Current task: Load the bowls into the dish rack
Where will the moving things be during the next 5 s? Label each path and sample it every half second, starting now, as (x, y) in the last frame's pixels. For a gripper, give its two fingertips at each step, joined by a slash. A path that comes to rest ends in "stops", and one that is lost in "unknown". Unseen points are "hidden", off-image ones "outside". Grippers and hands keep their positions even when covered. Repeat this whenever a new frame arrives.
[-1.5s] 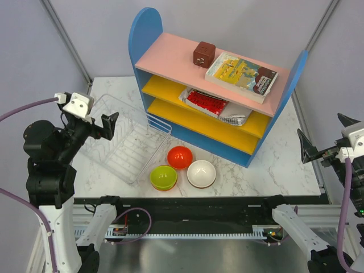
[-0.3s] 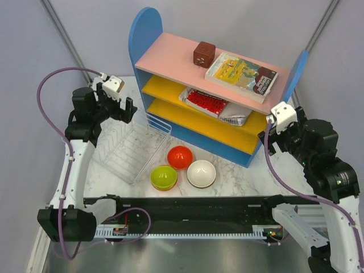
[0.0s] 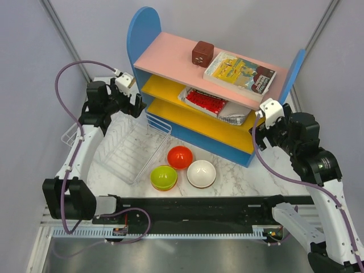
blue shelf unit with pink and yellow shelves: (210, 94) (211, 85) (212, 77) (213, 70) (213, 70) (214, 70) (214, 70) (214, 67) (212, 59) (209, 51) (208, 50)
brown cube: (202, 54) (203, 46) (203, 38) (203, 32) (204, 32) (204, 32) (205, 31) (204, 29) (203, 20) (200, 13) (200, 11)
thick book with yellow cover: (240, 76) (241, 63) (243, 49) (243, 39) (244, 39) (245, 39) (245, 38) (244, 35) (241, 27) (237, 20) (237, 18)
red book with stack of papers: (214, 104) (217, 93) (220, 82) (222, 73) (223, 73) (224, 73) (223, 72) (223, 69) (221, 59) (218, 52) (218, 50)
robot's left gripper: (130, 94)/(146, 104) (134, 92)/(149, 103) (137, 95)/(151, 105) (141, 96)/(155, 107) (140, 97)/(155, 109) (138, 96)/(153, 107) (138, 95)/(153, 106) (137, 92)/(152, 102) (139, 86)/(154, 96) (137, 77)/(153, 85) (142, 81)/(157, 90)
robot's right gripper: (254, 132)/(275, 117) (250, 120)/(271, 108) (256, 99)/(277, 91) (256, 90)/(277, 82) (249, 101)/(271, 90) (278, 109)/(300, 104) (274, 103)/(293, 99) (269, 98)/(288, 95) (269, 88)/(288, 86) (263, 79)/(282, 76) (262, 79)/(281, 76)

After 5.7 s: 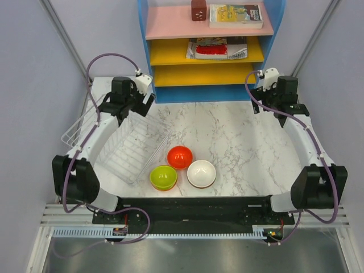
robot's left gripper: (132, 96)/(148, 106) (126, 115)/(143, 126) (123, 125)/(141, 136) (126, 125)/(143, 137) (129, 127)/(145, 140) (132, 129)/(147, 142) (131, 129)/(146, 142) (122, 126)/(139, 137) (108, 123)/(127, 132) (102, 126)/(121, 134) (101, 129)/(120, 137)
robot's right gripper: (254, 104)/(273, 97) (244, 120)/(261, 108) (223, 134)/(237, 122) (208, 145)/(219, 131) (196, 147)/(205, 134) (207, 160)/(213, 145) (207, 169)/(212, 153) (201, 158)/(208, 140) (175, 126)/(186, 112) (165, 128)/(176, 115) (161, 118)/(172, 103)

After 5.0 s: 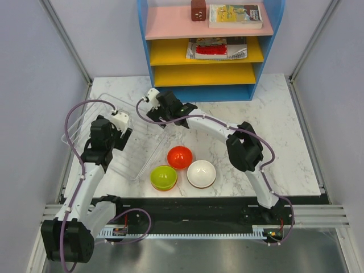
white wire dish rack: (118, 135) (121, 129) (126, 122) (130, 120) (130, 120) (130, 120) (131, 119) (131, 118) (133, 115) (135, 116) (135, 117)
robot's left gripper: (101, 129)/(120, 136) (101, 133)/(120, 141) (102, 134)/(121, 141) (102, 133)/(121, 141) (104, 133)/(123, 141) (108, 130)/(126, 140) (117, 131)/(131, 146) (124, 141)/(135, 156) (135, 147)/(143, 161) (148, 149)/(155, 163) (141, 125)/(153, 141)
robot's right gripper: (161, 119)/(172, 105) (163, 106)/(174, 92) (167, 97)/(177, 84) (170, 95)/(182, 81) (171, 107)/(185, 94) (180, 118)/(194, 104) (186, 121)/(200, 108) (190, 117)/(205, 103) (190, 122)/(204, 108) stops

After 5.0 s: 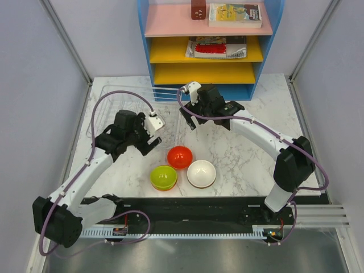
white wire dish rack: (135, 117) (135, 117) (135, 117) (135, 117) (137, 117) (146, 117) (162, 117) (191, 118) (206, 117) (209, 117) (209, 117)
robot's left gripper: (143, 129)/(154, 145) (80, 102)/(101, 108) (73, 103)/(93, 107) (87, 110)/(103, 114) (96, 115)/(112, 120) (107, 117)/(121, 123) (122, 118)/(135, 125) (149, 119)/(160, 130) (165, 121)/(174, 133) (158, 110)/(170, 122) (146, 141)/(157, 156)
robot's right gripper: (188, 122)/(203, 110) (188, 121)/(203, 109) (185, 122)/(201, 112) (179, 121)/(194, 112) (175, 122)/(190, 114) (182, 116)/(199, 109) (202, 111)/(219, 106) (225, 109)/(243, 107) (238, 108)/(257, 107) (236, 105)/(255, 103) (216, 134)/(231, 121)

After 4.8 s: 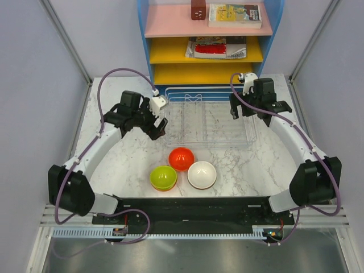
white bowl: (202, 175) (202, 175) (202, 175) (202, 175) (202, 175) (202, 175) (201, 175) (199, 175) (198, 176) (194, 154) (188, 129)
robot's left gripper: (154, 119)/(165, 133) (143, 141)/(154, 157) (140, 145)/(152, 161) (140, 146)/(152, 162) (149, 147)/(158, 163) (183, 148)/(187, 166) (193, 153)/(197, 170) (194, 159)/(196, 167) (197, 163)/(197, 163) (198, 156)/(198, 156) (183, 114)/(183, 114)
robot's right gripper: (231, 112)/(249, 106) (214, 148)/(225, 134) (209, 164)/(215, 151) (210, 167)/(213, 159) (209, 173)/(215, 155) (219, 149)/(229, 129) (229, 140)/(243, 121) (230, 139)/(244, 120) (230, 138)/(244, 119) (227, 131)/(243, 113) (213, 120)/(227, 106)

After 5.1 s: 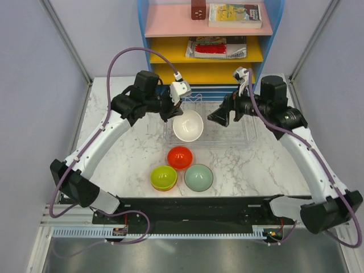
white bowl: (188, 126) (188, 116) (189, 114) (191, 114) (191, 115) (192, 116) (196, 114) (208, 106) hidden hidden hidden
robot's left gripper: (183, 112)/(183, 112) (183, 103)/(183, 103) (186, 102)/(186, 102) (187, 101)/(187, 101) (188, 102)/(188, 102) (189, 102)/(189, 102) (173, 101)/(181, 116) (141, 117)/(153, 129) (130, 122)/(141, 131) stops
robot's right gripper: (209, 116)/(220, 106) (205, 111)/(207, 111) (201, 113)/(202, 113) (197, 118)/(200, 118) (197, 116)/(199, 116) (197, 114)/(199, 115) (198, 118)/(201, 119) (204, 100)/(216, 91) (208, 99)/(216, 87) (198, 108)/(203, 94) (195, 109)/(197, 95)

